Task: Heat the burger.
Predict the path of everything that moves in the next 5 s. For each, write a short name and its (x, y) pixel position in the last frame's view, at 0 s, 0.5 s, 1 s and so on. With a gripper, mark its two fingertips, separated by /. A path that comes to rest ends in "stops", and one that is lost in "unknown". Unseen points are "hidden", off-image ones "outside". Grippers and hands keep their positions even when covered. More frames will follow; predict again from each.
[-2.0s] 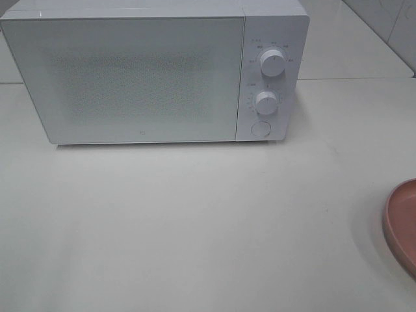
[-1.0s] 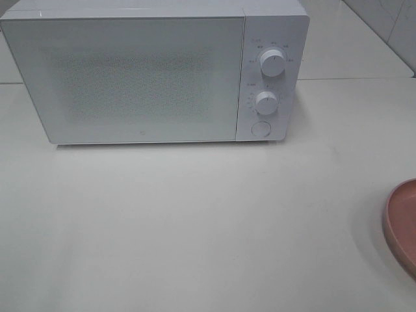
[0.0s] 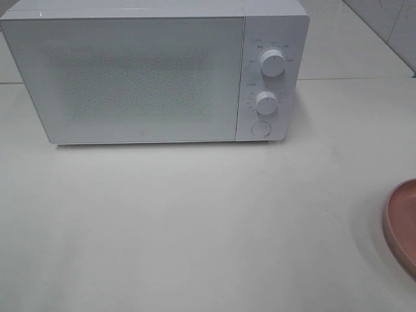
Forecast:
black robot gripper: outside outside outside outside outside (335, 111)/(415, 121) (293, 120)/(410, 130) (280, 121)/(380, 131) (300, 124)/(335, 131) (302, 144)/(321, 149) (304, 165)/(308, 166)

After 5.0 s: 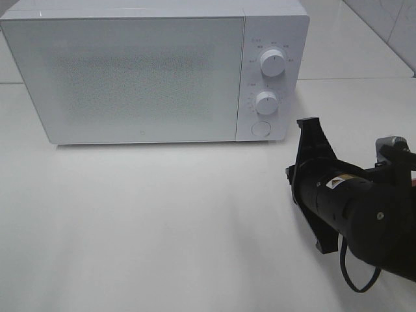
white microwave door: (133, 82) (133, 82) (133, 82) (133, 82) (133, 82) (133, 82) (133, 82) (133, 82) (129, 88) (106, 118) (76, 137)
black robot gripper: (304, 165)/(308, 166) (289, 152)/(294, 154) (275, 140)/(280, 141) (272, 135)/(277, 136) (268, 129)/(273, 131) (265, 130)/(269, 131) (262, 129)/(267, 131) (261, 128)/(266, 130) stops

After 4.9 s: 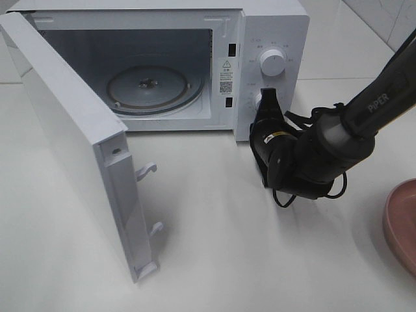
white microwave door: (79, 135) (63, 143) stops
black robot gripper: (259, 127)/(264, 129) (258, 127)/(263, 128) (251, 135)/(255, 137) (241, 153)/(245, 155) (246, 175)/(253, 175) (264, 195)/(272, 194) (292, 208)/(309, 203) (328, 215)/(358, 207) (365, 222)/(406, 211) (374, 242)/(415, 230) (375, 249)/(415, 237)

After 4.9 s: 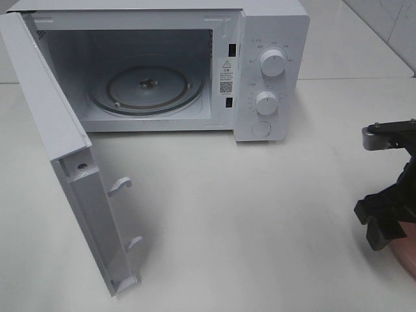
pink plate: (415, 233) (415, 233) (415, 233) (415, 233) (415, 232) (415, 229) (415, 225) (415, 221) (415, 219) (415, 217) (415, 213)
black robot gripper: (376, 249)/(415, 237) (370, 249)/(415, 239) (366, 257)/(415, 247) (368, 261)/(415, 252) (383, 258)/(413, 251) (395, 255)/(411, 249) (402, 253)/(414, 247) (407, 251)/(415, 245) (407, 252)/(415, 245) stops

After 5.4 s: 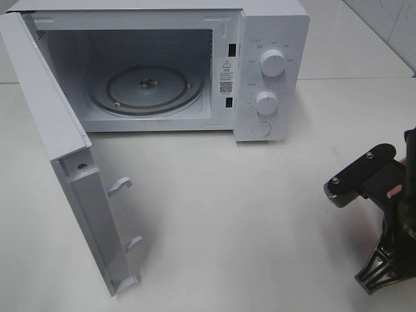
pink plate: (415, 207) (415, 201) (414, 195) (381, 193) (354, 187) (322, 184) (292, 185) (267, 184) (257, 176) (250, 171) (242, 160)
burger: hidden hidden (415, 166) (380, 163) (349, 155) (307, 148) (272, 150) (243, 150) (230, 146) (220, 144) (212, 134)
black robot gripper: (415, 253)/(415, 237) (415, 244)/(415, 224) (415, 235)/(415, 211) (400, 220)/(406, 196) (381, 207)/(386, 185) (350, 199)/(355, 177) (321, 197)/(323, 176) (296, 193)/(296, 172) (286, 180)/(286, 160) (281, 170)/(282, 150) (275, 152)/(277, 134)

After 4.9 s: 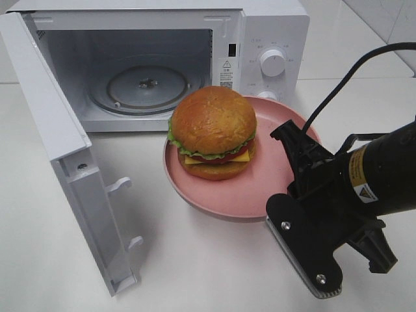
pink plate: (243, 158) (240, 165) (230, 160) (219, 155) (208, 150) (190, 140) (172, 130) (157, 122) (150, 116) (143, 109) (138, 105)
burger: (213, 132) (211, 140) (202, 136) (194, 131) (184, 126) (167, 117) (150, 108) (135, 100) (130, 94) (125, 88) (121, 84)
black robot gripper: (275, 151)/(276, 133) (276, 152)/(279, 135) (267, 146)/(269, 128) (257, 139)/(259, 122) (245, 132)/(247, 115) (224, 122)/(225, 106) (202, 113)/(202, 96) (184, 104)/(183, 88) (176, 98)/(175, 83) (168, 92)/(167, 77) (162, 88)/(161, 73)

